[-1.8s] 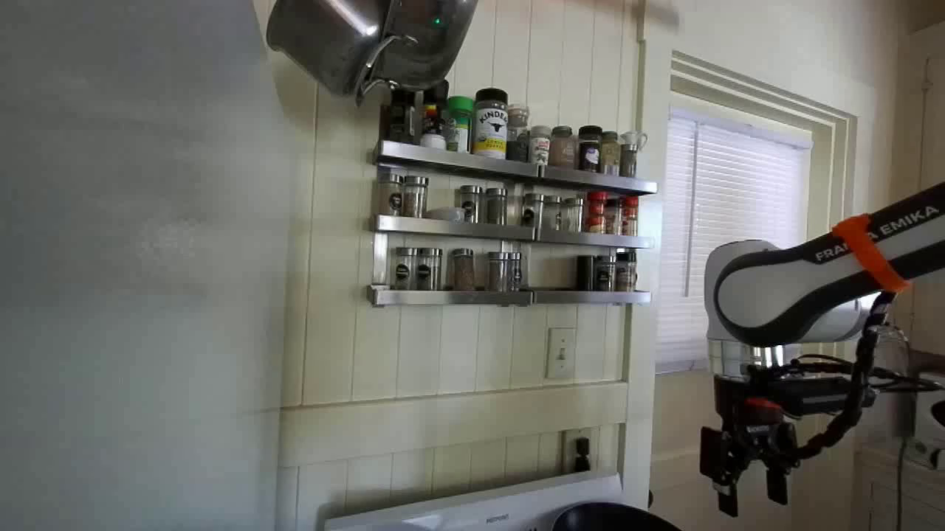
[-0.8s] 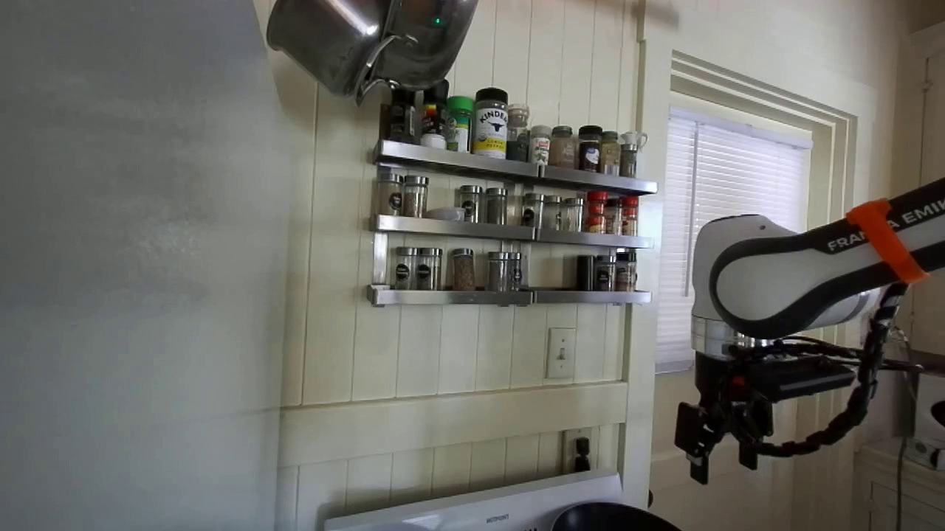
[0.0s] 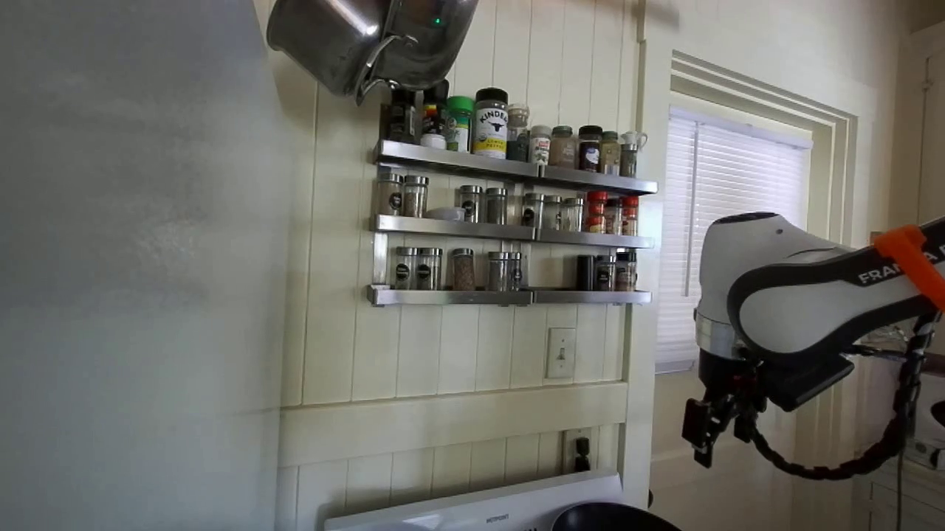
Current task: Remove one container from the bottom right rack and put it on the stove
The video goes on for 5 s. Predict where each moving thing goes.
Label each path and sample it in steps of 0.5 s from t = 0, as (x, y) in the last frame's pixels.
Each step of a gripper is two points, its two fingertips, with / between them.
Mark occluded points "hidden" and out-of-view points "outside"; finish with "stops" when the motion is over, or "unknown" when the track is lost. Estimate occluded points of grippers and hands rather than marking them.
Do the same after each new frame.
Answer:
gripper: (740, 439)/(705, 462) (758, 386)/(708, 395) (752, 316)/(702, 321) (747, 287)/(698, 290) (735, 273)/(688, 274) (711, 282)/(670, 282) (692, 278)/(657, 282) (686, 279)/(653, 285) (691, 273)/(660, 280) (669, 267)/(637, 271) (659, 277)/(626, 280)

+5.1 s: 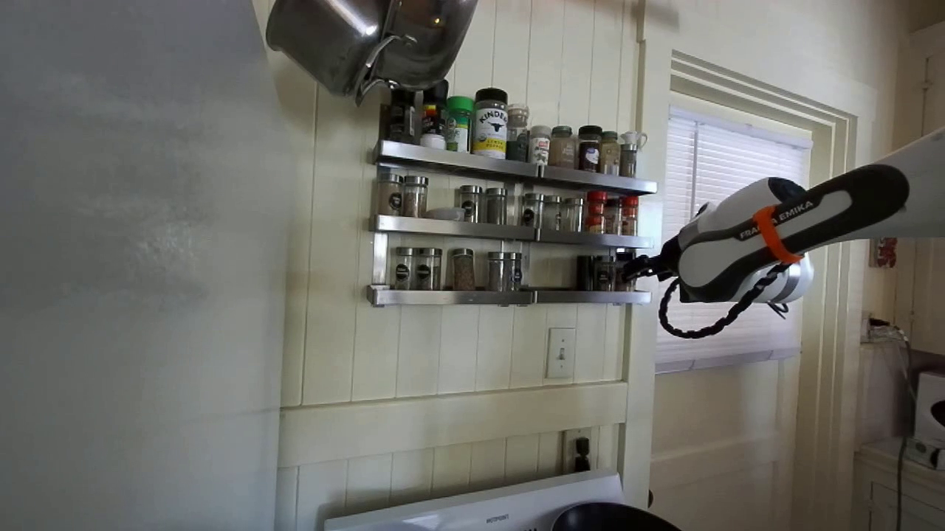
gripper: (658, 278)/(625, 280) (653, 280)/(621, 282) (648, 277)/(616, 280) (633, 278)/(610, 280) (625, 278)/(609, 280) (628, 279)/(612, 280) (632, 278)/(616, 279) (632, 277)/(615, 279) (625, 276)/(609, 279) (631, 273)/(614, 276) (629, 269)/(611, 271)

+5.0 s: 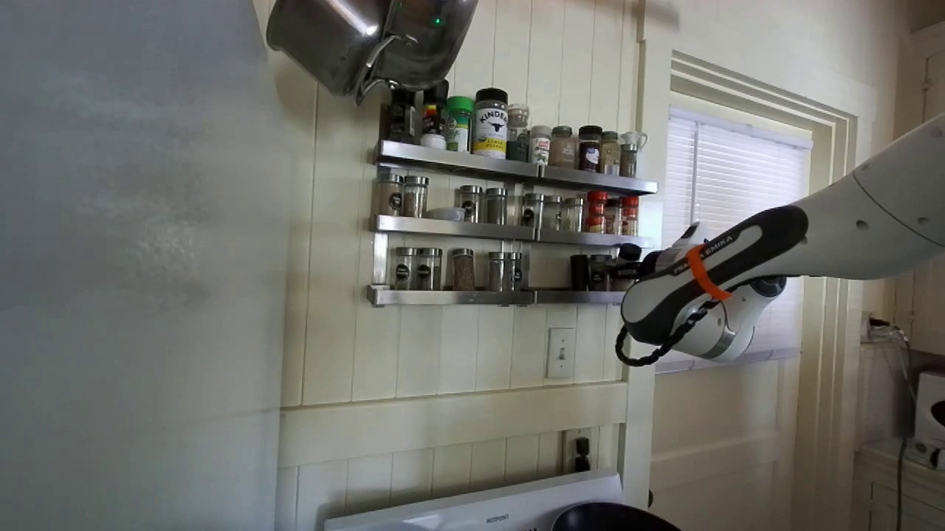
clear spice bottle with black cap: (628, 268) (639, 274) (645, 282) (630, 297) (592, 338) (578, 383) (566, 421) (565, 415) (541, 429) (524, 462) (531, 497)
gripper: (629, 269)/(611, 271) (644, 273)/(624, 275) (653, 282)/(633, 284) (638, 296)/(617, 299) (592, 338)/(573, 342) (557, 381)/(542, 387) (566, 421)/(558, 431) (567, 417)/(559, 427) (538, 424)/(529, 434) (521, 467)/(509, 476) (538, 502)/(523, 507)

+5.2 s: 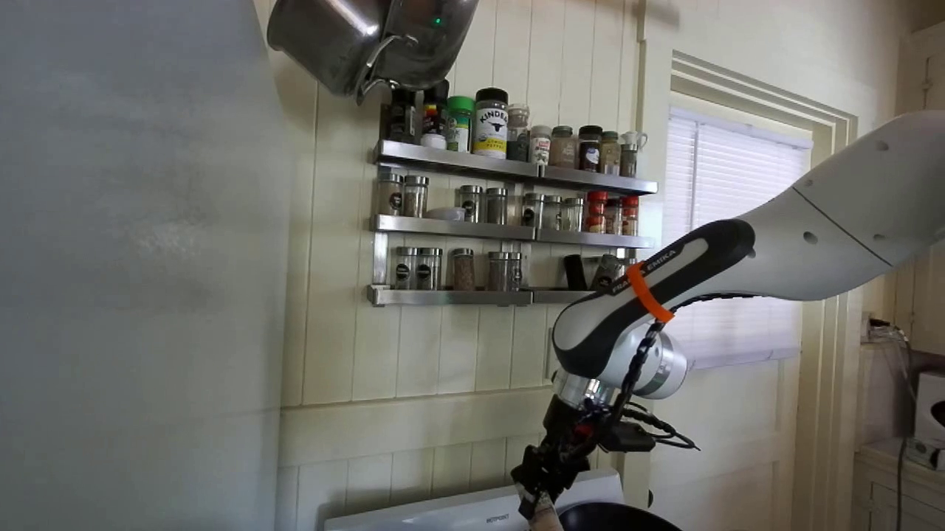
gripper: (543, 512)/(527, 516) (537, 530)/outside outside outside outside outside outside outside outside outside outside

